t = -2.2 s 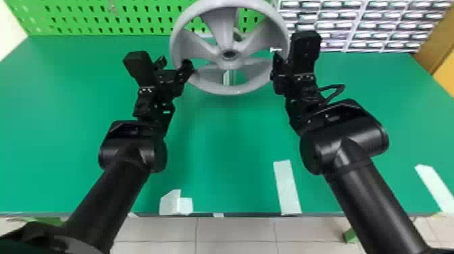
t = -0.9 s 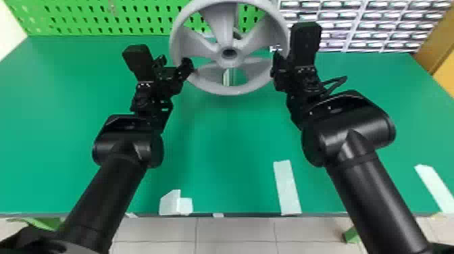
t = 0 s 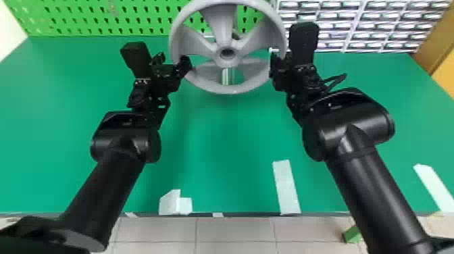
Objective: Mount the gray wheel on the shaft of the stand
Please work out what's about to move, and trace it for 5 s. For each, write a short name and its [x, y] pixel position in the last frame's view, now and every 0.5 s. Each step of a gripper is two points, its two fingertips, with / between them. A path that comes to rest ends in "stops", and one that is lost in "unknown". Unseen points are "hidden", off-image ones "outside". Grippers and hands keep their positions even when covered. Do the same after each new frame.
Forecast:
robot's left gripper: [154, 49]/[174, 47] [153, 45]/[173, 44] [155, 44]/[174, 42] [158, 40]/[178, 39] [158, 42]/[177, 40] [158, 40]/[178, 39] [157, 39]/[177, 37] [160, 40]/[180, 38] [159, 41]/[181, 39] [155, 42]/[178, 40] [159, 42]/[183, 40]
robot's right gripper: [288, 52]/[294, 51] [287, 52]/[293, 52] [288, 48]/[294, 48] [283, 47]/[288, 46] [281, 48]/[287, 47] [280, 49]/[286, 48] [280, 49]/[285, 49] [281, 49]/[286, 49] [279, 49]/[290, 48] [277, 50]/[295, 48] [283, 50]/[303, 48]

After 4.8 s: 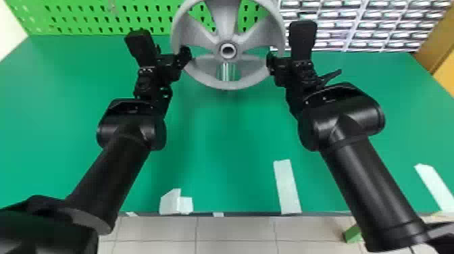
robot's left gripper: [157, 42]/[180, 40] [162, 42]/[185, 40] [165, 44]/[190, 42] [167, 43]/[196, 42] [169, 44]/[198, 43] [169, 44]/[198, 43] [169, 45]/[198, 43] [168, 47]/[197, 46] [166, 49]/[196, 48] [160, 51]/[190, 50] [150, 57]/[181, 56]
robot's right gripper: [279, 50]/[299, 48] [285, 48]/[306, 47] [283, 49]/[308, 48] [279, 50]/[309, 49] [276, 52]/[311, 50] [274, 51]/[310, 50] [272, 52]/[307, 51] [273, 50]/[309, 50] [275, 50]/[312, 50] [277, 53]/[314, 54] [278, 61]/[315, 62]

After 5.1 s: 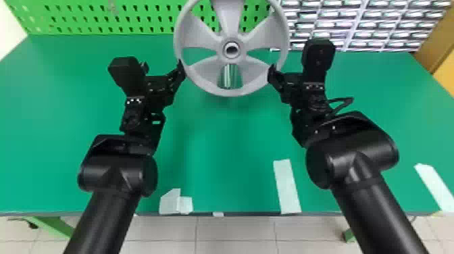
robot's left gripper: [147, 60]/[179, 59] [140, 71]/[172, 69] [139, 76]/[171, 75] [135, 79]/[167, 78] [126, 81]/[158, 81] [123, 82]/[155, 82] [119, 86]/[151, 86] [119, 87]/[151, 87] [119, 87]/[151, 87] [119, 87]/[151, 87] [123, 82]/[155, 82]
robot's right gripper: [279, 63]/[316, 64] [281, 68]/[319, 69] [287, 72]/[324, 74] [287, 78]/[325, 78] [287, 80]/[324, 80] [288, 84]/[325, 84] [284, 88]/[320, 88] stops

